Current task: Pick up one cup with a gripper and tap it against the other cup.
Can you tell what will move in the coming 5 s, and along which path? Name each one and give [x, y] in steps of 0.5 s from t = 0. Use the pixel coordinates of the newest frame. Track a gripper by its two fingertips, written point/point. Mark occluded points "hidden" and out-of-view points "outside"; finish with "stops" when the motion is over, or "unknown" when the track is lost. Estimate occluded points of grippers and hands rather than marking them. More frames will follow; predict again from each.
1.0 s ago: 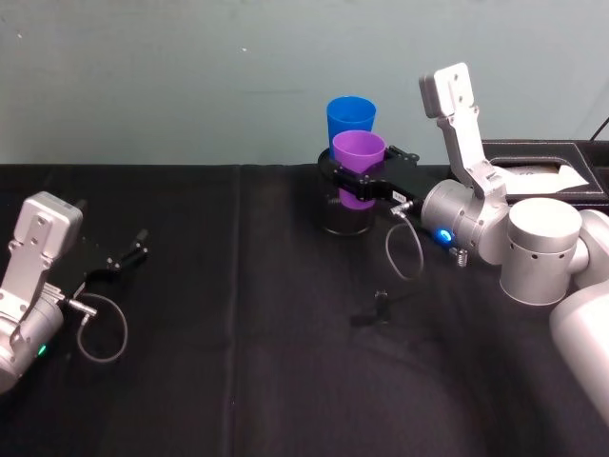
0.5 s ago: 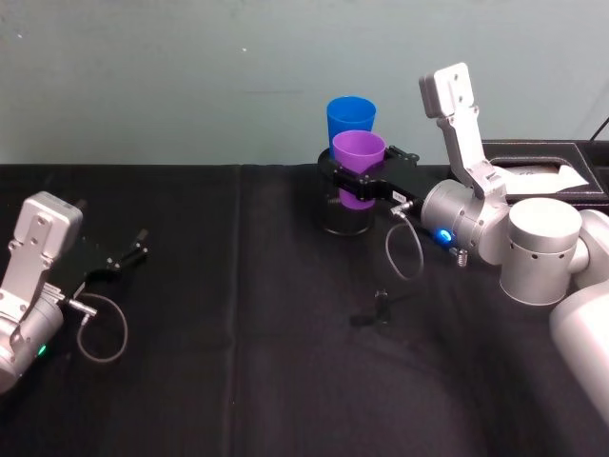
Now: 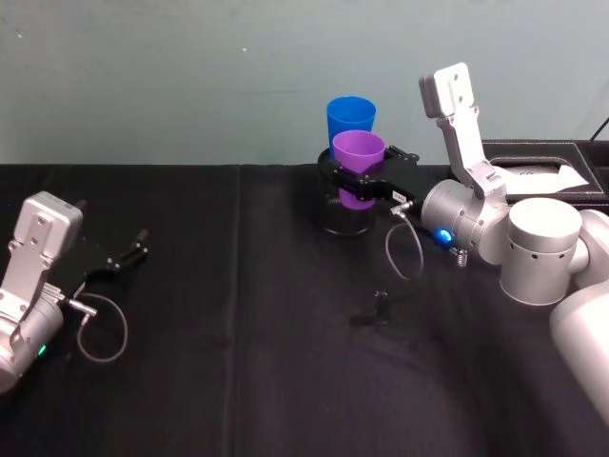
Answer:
purple plastic cup: [358, 169] [358, 169] [358, 169] [358, 169] [358, 169] [358, 169] [358, 169] [358, 169] [367, 200] [369, 233] [365, 261]
robot's right gripper: [333, 166]/[367, 150] [333, 166]/[367, 150] [333, 166]/[367, 150] [333, 166]/[367, 150] [333, 166]/[367, 150] [333, 166]/[367, 150] [333, 166]/[367, 150] [333, 166]/[367, 150] [339, 193]/[373, 176] [346, 244]/[383, 225] [340, 260]/[375, 242]

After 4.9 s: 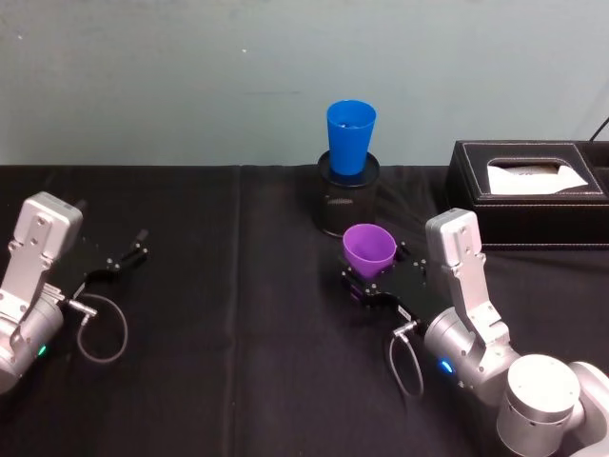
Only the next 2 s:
purple plastic cup: [367, 260] [358, 265] [356, 271] stops
robot's right gripper: [342, 260]/[378, 242] [330, 266]/[369, 245] [337, 242]/[388, 219] [426, 202]/[485, 194] [406, 220]/[463, 208]

